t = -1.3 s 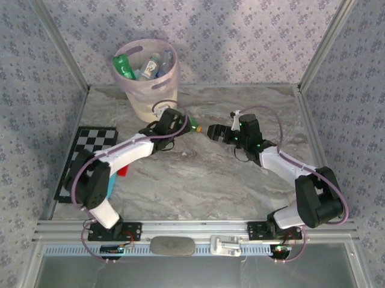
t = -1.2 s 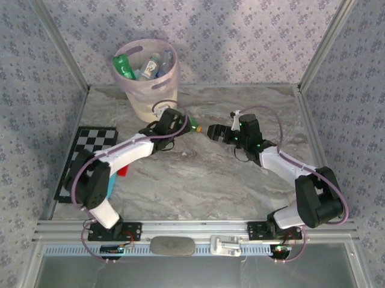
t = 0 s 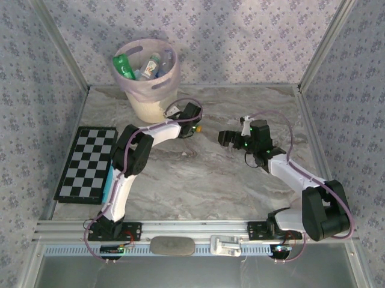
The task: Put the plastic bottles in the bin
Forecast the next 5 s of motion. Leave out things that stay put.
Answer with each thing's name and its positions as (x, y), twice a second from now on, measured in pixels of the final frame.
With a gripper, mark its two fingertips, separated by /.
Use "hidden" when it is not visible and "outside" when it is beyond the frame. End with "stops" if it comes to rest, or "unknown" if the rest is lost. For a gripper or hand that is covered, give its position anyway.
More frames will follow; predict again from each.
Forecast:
green plastic bottle with yellow cap: (183, 121) (182, 122) (181, 123) (178, 119) (144, 58) (128, 43) (135, 54) (139, 62) stops
robot's left gripper: (181, 129)/(190, 118) (180, 129)/(188, 121) (175, 140)/(186, 137) (170, 121)/(182, 123) (134, 64)/(148, 67) (121, 50)/(134, 52) (128, 62)/(139, 62) (130, 65)/(149, 64) (122, 57)/(143, 56) (102, 124)/(123, 117) (97, 144)/(118, 137)
robot's right gripper: (220, 134)/(237, 135) (221, 134)/(238, 135) (220, 134)/(237, 135) (215, 133)/(232, 134) (213, 131)/(230, 132) (214, 131)/(231, 132) (214, 132)/(232, 133) (215, 132)/(232, 134) (215, 132)/(233, 133) (239, 129)/(259, 131) (247, 137)/(267, 135)

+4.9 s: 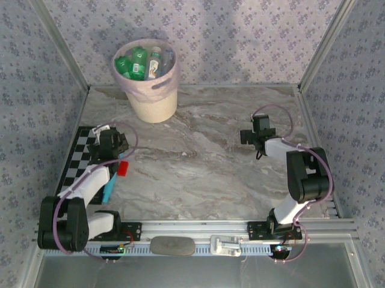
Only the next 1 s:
robot's left gripper: (97, 145)/(118, 138) (103, 142)/(124, 138) (107, 141)/(128, 139)
robot's right gripper: (246, 135)/(267, 133) (251, 136)/(271, 134) (259, 143)/(279, 144)

